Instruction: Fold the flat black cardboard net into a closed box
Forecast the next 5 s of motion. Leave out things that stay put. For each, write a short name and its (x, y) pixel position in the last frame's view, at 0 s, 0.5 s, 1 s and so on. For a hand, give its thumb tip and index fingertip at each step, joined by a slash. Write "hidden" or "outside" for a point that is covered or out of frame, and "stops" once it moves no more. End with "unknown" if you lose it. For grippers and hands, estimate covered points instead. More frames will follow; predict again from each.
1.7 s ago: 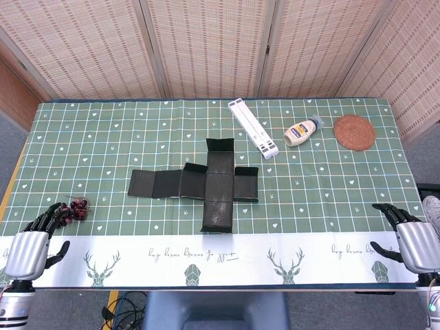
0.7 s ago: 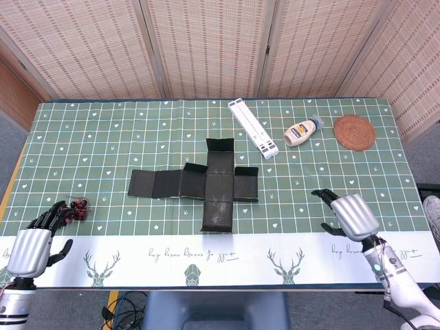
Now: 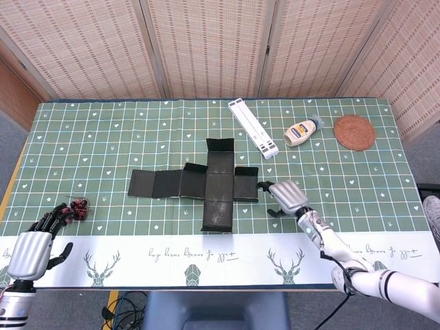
black cardboard box net: (202, 185) (201, 186) (200, 194) (199, 201) (199, 201) (203, 194) (212, 187) (214, 187) (212, 188) (195, 195) (187, 197)
left hand: (71, 243)/(71, 213) (70, 244)/(72, 214) (71, 244)/(73, 214) (69, 246)/(71, 215) (63, 249)/(65, 217) (60, 251)/(62, 220) (66, 250)/(68, 219) (73, 248)/(76, 217) (75, 249)/(78, 218) (71, 250)/(75, 220) (72, 250)/(75, 220)
right hand: (268, 210)/(256, 186) (250, 216)/(240, 197) (245, 225)/(227, 200) (235, 227)/(212, 200) (215, 214)/(193, 190) (217, 201)/(200, 180) (240, 203)/(223, 180) (268, 210)/(252, 192) (263, 220)/(248, 205) (224, 236)/(205, 222) (216, 224)/(194, 206)

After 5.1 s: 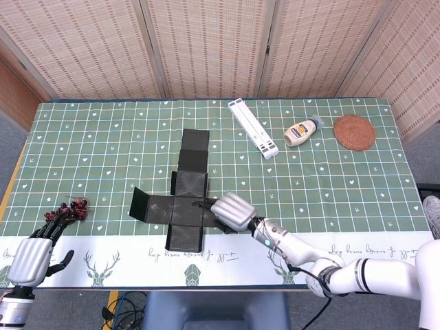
black cardboard box net: (186, 197) (186, 197) (187, 196) (199, 199) (221, 207) (224, 209) (224, 209) (224, 209) (225, 207) (225, 203) (223, 191)
left hand: (72, 250)/(75, 220) (67, 253)/(70, 222) (63, 255)/(65, 223) (65, 255)/(68, 223) (69, 253)/(72, 223) stops
right hand: (215, 221)/(193, 204) (209, 206)/(189, 187) (207, 195)/(188, 174) (225, 202)/(207, 182) (249, 213)/(230, 195) (261, 215)/(238, 184) (268, 208)/(246, 175) (263, 205)/(239, 174) (260, 203)/(239, 174) (257, 201)/(241, 172) (253, 201)/(245, 168)

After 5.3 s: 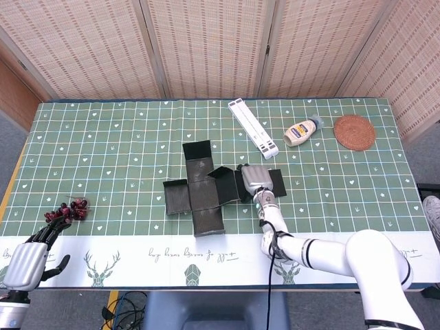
black cardboard box net: (217, 188) (214, 197) (214, 197) (214, 197) (214, 197) (214, 197) (214, 197) (211, 194) stops
left hand: (68, 255)/(71, 225) (71, 255)/(74, 224) (73, 256)/(76, 225) (71, 256)/(74, 225) (69, 256)/(72, 226) (69, 257)/(71, 226) (69, 256)/(72, 226) (87, 238)/(94, 211) (115, 219)/(126, 191) (132, 215)/(146, 178) (137, 212)/(154, 177)
right hand: (244, 201)/(239, 167) (244, 204)/(234, 164) (252, 210)/(238, 173) (252, 206)/(235, 170) (250, 206)/(232, 171) (249, 204)/(234, 173) (249, 204)/(236, 174) (247, 204)/(234, 173) (245, 204)/(231, 172) stops

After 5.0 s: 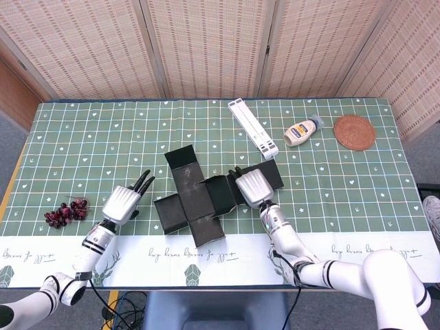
black cardboard box net: (210, 195) (210, 195) (210, 196) (212, 197) (212, 200) (213, 203) (213, 207) (212, 210) stops
left hand: (137, 212)/(154, 177) (148, 211)/(163, 176) (160, 211)/(173, 175) (173, 218)/(187, 177) (186, 221)/(194, 178) (191, 224)/(196, 181) (194, 230)/(201, 187) (195, 235)/(203, 195) (197, 239)/(202, 201) (197, 240)/(200, 204) (197, 241)/(199, 205)
right hand: (244, 204)/(230, 171) (243, 204)/(228, 172) (242, 205)/(227, 173) (238, 203)/(224, 173) (233, 203)/(218, 177) (228, 206)/(213, 183) (224, 209)/(208, 188) (222, 212)/(205, 192) (221, 215)/(203, 195) (220, 217)/(200, 197) (220, 217)/(194, 195)

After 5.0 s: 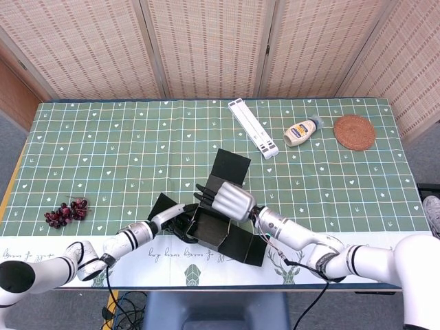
black cardboard box net: (213, 212) (210, 208) (199, 199) (191, 188) (186, 178) (185, 181) (187, 185) (191, 191) (195, 198) (198, 202) (199, 203)
left hand: (197, 241)/(199, 205) (193, 234)/(192, 200) (184, 225)/(179, 194) (177, 214)/(170, 185) (172, 203)/(164, 178) (171, 208)/(166, 179) (177, 219)/(171, 185) (182, 225)/(177, 191) (186, 231)/(183, 197) (188, 235)/(188, 200) (189, 235)/(190, 200)
right hand: (220, 217)/(194, 195) (232, 217)/(199, 190) (255, 209)/(232, 174) (259, 208)/(245, 169) (254, 210)/(247, 169) (236, 205)/(227, 165) (228, 209)/(212, 172) (220, 213)/(202, 183) (216, 223)/(195, 198) (214, 231)/(194, 213) (212, 233)/(194, 217)

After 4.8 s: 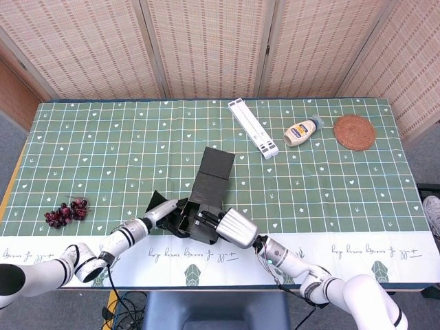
left hand: (189, 235)/(189, 200) (190, 236)/(191, 199) (190, 236)/(191, 199) (191, 237)/(192, 200) (191, 237)/(192, 200) (192, 237)/(193, 201) (194, 239)/(195, 202) (194, 239)/(195, 203) (195, 239)/(195, 203) (194, 237)/(193, 200) (192, 234)/(198, 192)
right hand: (214, 233)/(195, 217) (211, 232)/(193, 217) (211, 232)/(193, 218) (211, 232)/(194, 218) (212, 233)/(197, 220) (214, 234)/(200, 222) (216, 235)/(203, 226) (216, 235)/(204, 227) (217, 235)/(205, 227) (220, 232)/(197, 219) (224, 223)/(203, 208)

